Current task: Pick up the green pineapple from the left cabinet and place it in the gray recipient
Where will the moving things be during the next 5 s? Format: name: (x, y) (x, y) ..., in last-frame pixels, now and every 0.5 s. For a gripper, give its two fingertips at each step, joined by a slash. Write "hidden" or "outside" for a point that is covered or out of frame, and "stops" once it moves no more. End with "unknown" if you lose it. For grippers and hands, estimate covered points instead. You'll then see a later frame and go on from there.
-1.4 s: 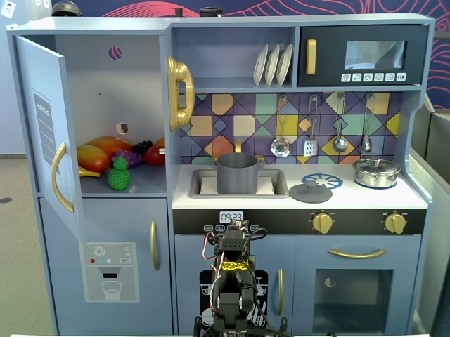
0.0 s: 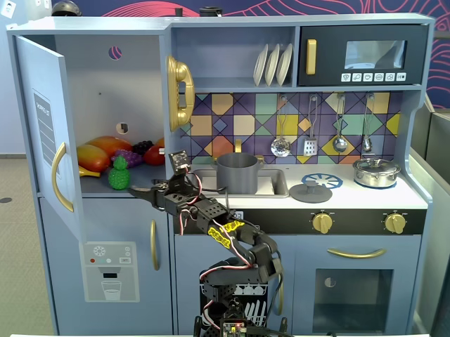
green toy pineapple: (119, 174) (119, 174) (119, 174) (119, 174) (118, 173) (115, 168) hidden hidden hidden hidden (242, 171)
black robot gripper: (128, 190)/(132, 187) (115, 186)/(132, 179) (104, 181)/(132, 173) (99, 178)/(129, 172) (98, 177)/(123, 172) (99, 173)/(123, 167) (125, 167)/(148, 162) (166, 161)/(189, 158) (207, 154)/(231, 153) (226, 173)/(244, 173) (231, 208)/(239, 208)

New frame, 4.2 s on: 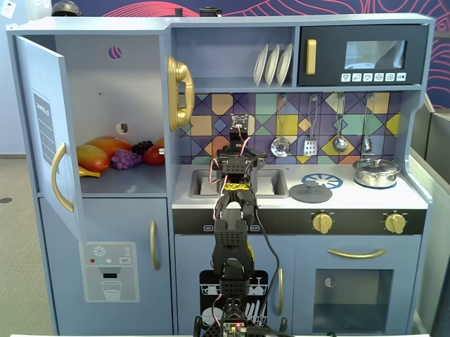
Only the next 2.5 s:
black robot gripper: (224, 152)/(247, 152) (228, 187)/(242, 187) (232, 222)/(238, 222) (232, 245)/(237, 245) stops

